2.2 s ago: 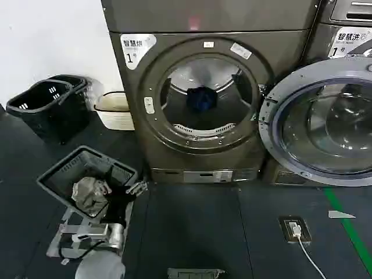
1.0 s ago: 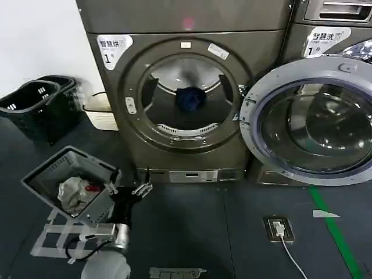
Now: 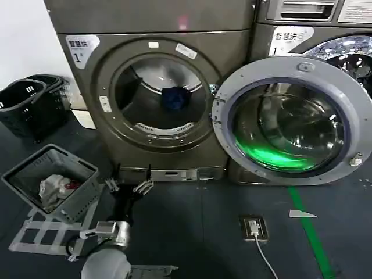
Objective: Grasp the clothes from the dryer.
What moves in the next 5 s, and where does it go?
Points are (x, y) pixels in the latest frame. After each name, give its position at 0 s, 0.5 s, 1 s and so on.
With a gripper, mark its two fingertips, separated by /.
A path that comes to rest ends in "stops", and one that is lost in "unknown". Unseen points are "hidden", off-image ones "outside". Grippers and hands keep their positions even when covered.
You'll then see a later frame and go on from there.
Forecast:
dark blue cloth: (176, 98) (174, 98) (174, 100) (174, 105) (175, 110) (173, 115) (171, 122) (170, 131) (170, 141) hidden hidden
robot's left gripper: (126, 171)/(150, 172) (127, 167)/(151, 169) (127, 164)/(151, 166) (126, 164)/(150, 165) (127, 163)/(151, 164) (131, 160)/(154, 161) (131, 158)/(154, 159) (130, 157)/(154, 158) (132, 156)/(155, 157) (133, 154)/(156, 155) (134, 153)/(156, 155)

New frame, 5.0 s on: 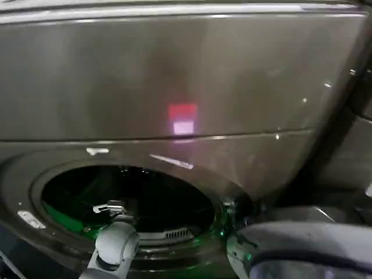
robot's left gripper: (134, 153)/(156, 155) (137, 148)/(159, 149) (149, 127)/(168, 130) (172, 124)/(187, 134) (193, 136)/(199, 152) (191, 146)/(190, 162) (181, 157)/(178, 173) (179, 167)/(179, 167) (189, 160)/(189, 160) (189, 142)/(189, 142) (176, 125)/(176, 125)

